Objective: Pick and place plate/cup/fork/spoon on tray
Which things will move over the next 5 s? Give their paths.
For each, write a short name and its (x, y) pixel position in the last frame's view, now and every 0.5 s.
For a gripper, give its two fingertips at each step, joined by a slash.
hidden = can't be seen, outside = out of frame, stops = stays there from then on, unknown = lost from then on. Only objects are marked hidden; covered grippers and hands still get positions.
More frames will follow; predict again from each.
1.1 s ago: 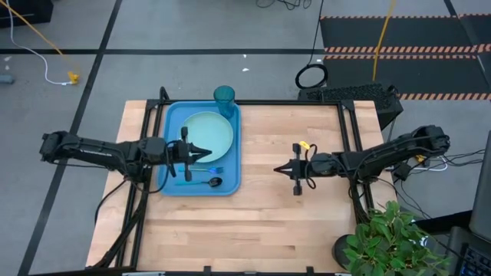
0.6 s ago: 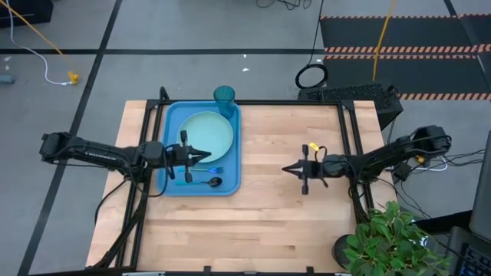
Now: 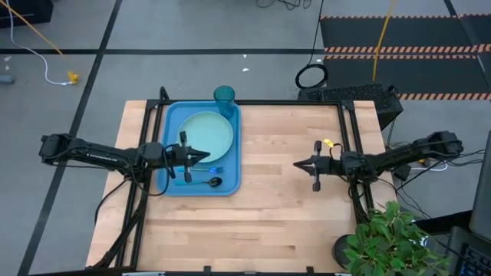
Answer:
robot's left gripper: (210, 154)/(210, 155) (210, 157)/(210, 157) (204, 154)/(204, 155) (200, 154)/(200, 154) (196, 155)/(196, 155) (193, 155)/(193, 156) (193, 156)/(193, 156) (193, 156)/(193, 156) (193, 156)/(193, 156) (193, 157)/(193, 157) (193, 165)/(193, 165)
robot's right gripper: (294, 165)/(294, 165) (299, 163)/(299, 163) (299, 163)/(299, 163) (303, 160)/(303, 160) (309, 158)/(309, 158) (310, 158)/(310, 158) (310, 166)/(310, 166) stops

